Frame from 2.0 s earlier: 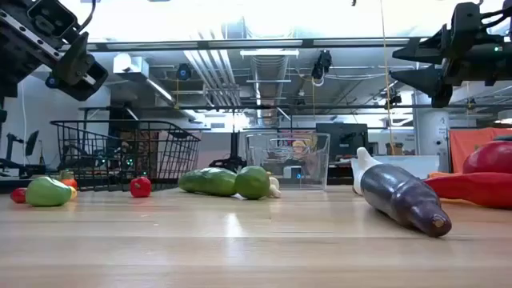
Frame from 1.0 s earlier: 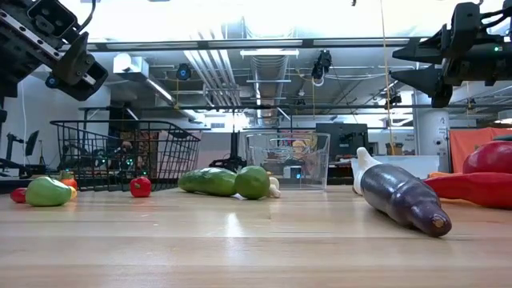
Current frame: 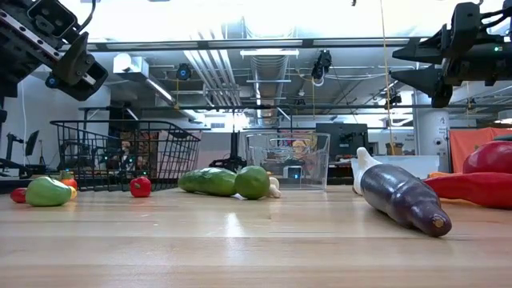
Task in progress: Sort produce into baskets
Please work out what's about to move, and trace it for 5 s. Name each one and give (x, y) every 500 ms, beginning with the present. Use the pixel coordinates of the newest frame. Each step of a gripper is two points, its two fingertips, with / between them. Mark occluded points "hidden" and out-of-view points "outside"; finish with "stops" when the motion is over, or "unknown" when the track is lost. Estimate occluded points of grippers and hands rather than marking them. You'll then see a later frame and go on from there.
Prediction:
robot's left gripper: (81, 34)/outside (93, 34)/outside (136, 63)/(131, 31) (152, 60)/(147, 25) (144, 70)/(139, 32) (140, 80)/(134, 52) (173, 78)/(171, 52) (195, 96)/(186, 98) (214, 125)/(204, 138) (222, 141)/(210, 155) (222, 164)/(207, 183)
robot's right gripper: (389, 69)/(388, 84) (389, 55)/(388, 78) (369, 47)/(370, 66) (369, 52)/(373, 68) (370, 56)/(375, 71) (368, 53)/(373, 68) (368, 51)/(373, 66) (368, 51)/(373, 67) (369, 54)/(374, 68) stops

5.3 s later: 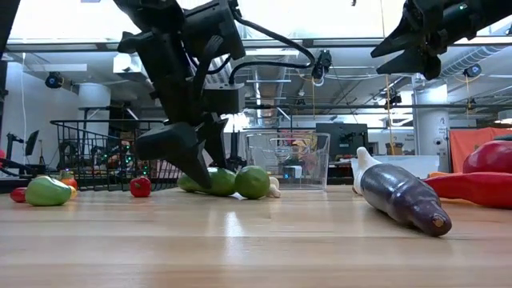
green cucumber: (209, 182) (207, 182) (205, 182) (202, 182) (184, 182) (186, 180) (228, 119) (270, 58) (268, 104) (270, 135) (272, 160)
robot's left gripper: (222, 167)/(208, 186) (222, 168)/(207, 186) (220, 172)/(210, 185) (222, 175)/(212, 188) (221, 181)/(209, 195) (224, 179)/(217, 187) (252, 95)/(249, 98) (275, 31)/(282, 27) (275, 86)/(285, 85) (279, 98)/(290, 98) (278, 94)/(294, 95)

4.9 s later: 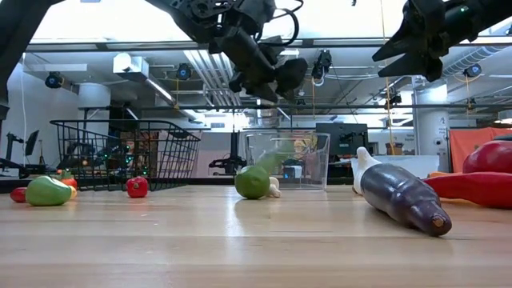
robot's left gripper: (277, 99)/(292, 98) (278, 30)/(292, 25) outside outside (151, 16)/outside (168, 46)/(174, 32) (102, 56)/(82, 40) (135, 43)/(127, 36) (145, 35)/(143, 31) (146, 34)/(145, 32) (140, 40)/(138, 42)
robot's right gripper: (373, 63)/(378, 76) (371, 39)/(373, 61) (345, 22)/(345, 48) outside/(330, 28) (339, 29)/(338, 59) (309, 44)/(314, 70) (344, 65)/(346, 81) (422, 121)/(389, 119) (394, 117)/(366, 111) (377, 106)/(366, 106) (366, 145)/(358, 139)

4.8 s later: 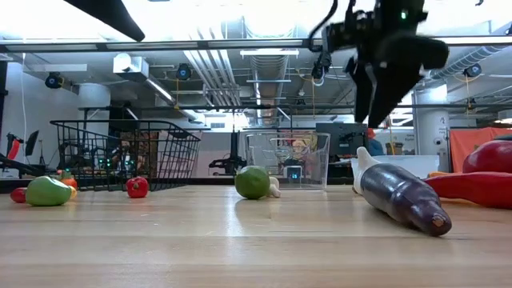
white garlic bulb: (370, 174) (370, 174) (370, 174) (332, 124) (309, 111) (295, 121) (285, 169) (278, 171) stops
robot's left gripper: (141, 39)/(140, 39) (142, 37)/(141, 41) (145, 33)/(146, 37) (145, 33)/(146, 36) (134, 47)/(134, 43) (110, 61)/(104, 53) (113, 67)/(103, 62) (114, 85)/(86, 89) (144, 158)/(120, 171) (148, 169)/(123, 181) (146, 178)/(121, 192)
robot's right gripper: (373, 129)/(360, 124) (368, 163)/(362, 157) (365, 164)/(362, 161) (336, 124)/(336, 124) (281, 81)/(281, 81) (288, 116)/(289, 116) (284, 114)/(290, 115) (286, 93)/(291, 97) (289, 59)/(293, 67) stops

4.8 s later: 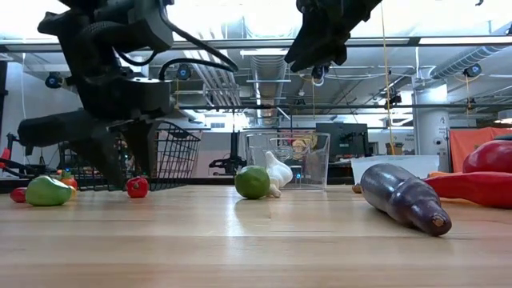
small red tomato: (137, 187) (137, 187) (135, 187) (163, 147) (207, 7) (221, 2) (230, 0) (234, 0) (241, 0) stops
robot's left gripper: (146, 174)/(121, 187) (147, 181)/(123, 194) (139, 187)/(129, 192) (168, 144)/(164, 145) outside outside outside outside outside stops
robot's right gripper: (288, 62)/(292, 70) (288, 62)/(293, 70) (288, 61)/(293, 69) (298, 53)/(300, 63) (290, 11)/(290, 24) outside outside outside outside/(244, 0) stops

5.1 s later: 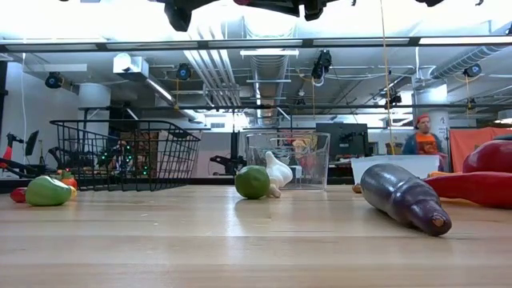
small red tomato: (242, 0) (242, 3) (242, 5) (259, 39) (316, 85) (372, 129) (386, 153) hidden hidden hidden hidden
robot's left gripper: outside outside outside (228, 17)/outside (216, 39)/(219, 26) (211, 50)/(215, 38) (210, 49)/(216, 39) (210, 49)/(216, 39) (213, 48)/(216, 33) (207, 58)/(210, 43) (203, 57)/(203, 40)
robot's right gripper: outside/(243, 0) outside (239, 1)/(242, 4) (259, 44)/(262, 46) (321, 93)/(325, 93) (376, 134)/(380, 133) (384, 157)/(390, 156) (378, 157)/(389, 156) (357, 127)/(366, 128) (354, 110)/(356, 114) (368, 128)/(374, 133)

